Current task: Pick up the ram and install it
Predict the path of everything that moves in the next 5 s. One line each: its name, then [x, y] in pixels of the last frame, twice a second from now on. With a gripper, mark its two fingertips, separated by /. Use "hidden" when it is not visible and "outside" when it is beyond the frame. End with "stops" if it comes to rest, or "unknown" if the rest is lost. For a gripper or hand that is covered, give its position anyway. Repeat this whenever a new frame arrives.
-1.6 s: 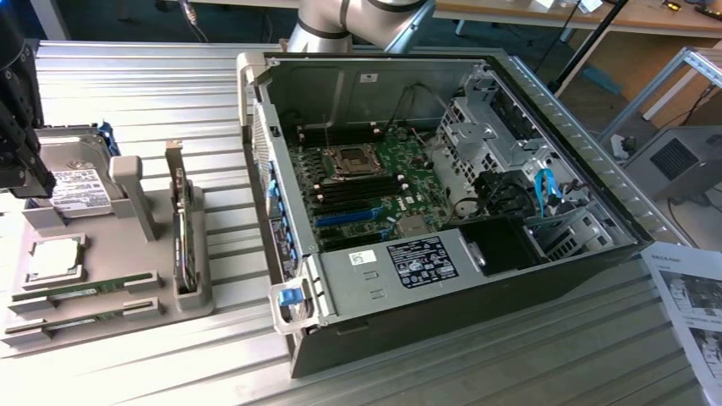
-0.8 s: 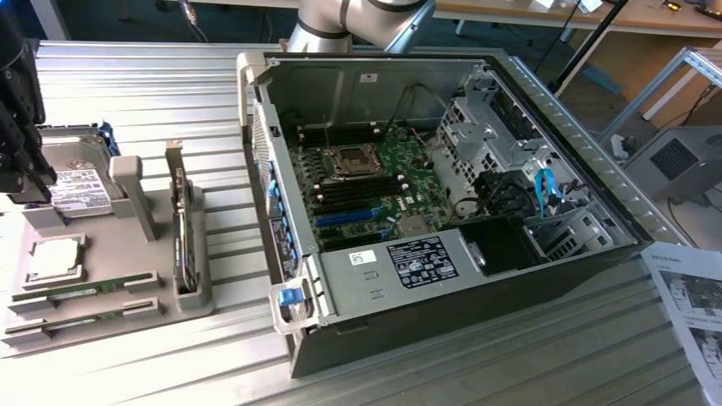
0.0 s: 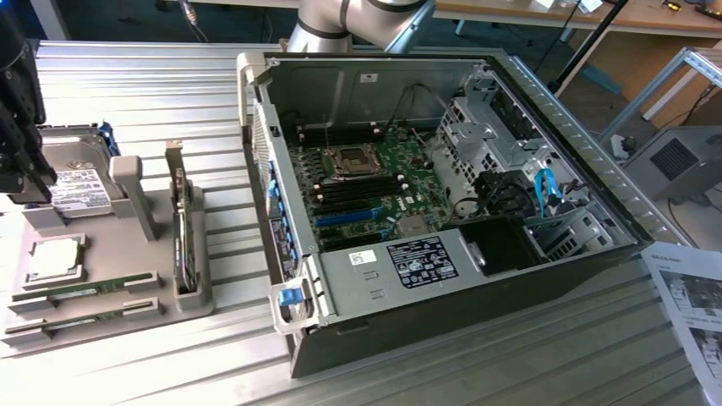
gripper: [46, 190]/[42, 205] [48, 194]/[45, 209] [53, 202]/[50, 216] [56, 207]/[53, 221] [57, 207]/[53, 221] [57, 213]/[54, 227] [59, 218]/[55, 233] [61, 224]/[57, 239] [62, 228]/[59, 243] [64, 233]/[61, 247] [66, 237]/[63, 251]

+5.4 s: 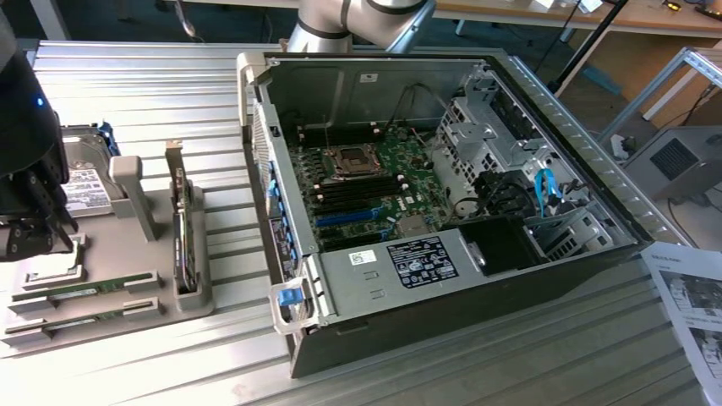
gripper: [68, 240]/[65, 254] [70, 244]/[67, 258] [72, 248]/[69, 262] [75, 252]/[72, 266] [82, 266]/[80, 280] [88, 275]/[86, 289] [93, 284]/[91, 298] [96, 288]/[94, 302] stops

